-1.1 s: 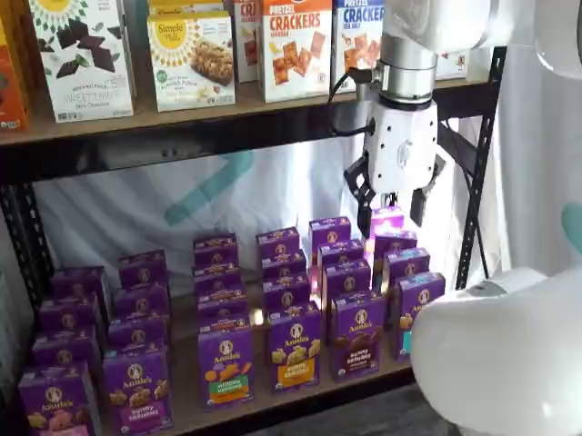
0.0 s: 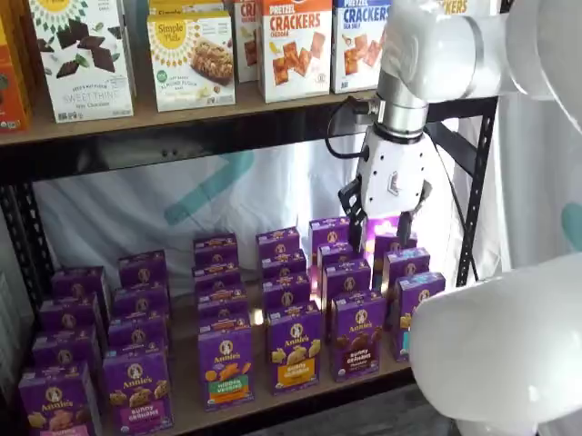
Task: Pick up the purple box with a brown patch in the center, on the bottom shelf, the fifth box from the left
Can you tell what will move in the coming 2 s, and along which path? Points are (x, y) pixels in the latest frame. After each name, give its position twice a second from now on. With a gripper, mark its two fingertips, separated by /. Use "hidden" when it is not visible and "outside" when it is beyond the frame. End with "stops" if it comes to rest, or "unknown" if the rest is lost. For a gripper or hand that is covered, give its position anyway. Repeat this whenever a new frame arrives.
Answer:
robot gripper: (356, 253)/(401, 245) (352, 275)/(397, 267) (352, 298)/(397, 289) (341, 312)/(382, 304) (335, 321)/(378, 313)

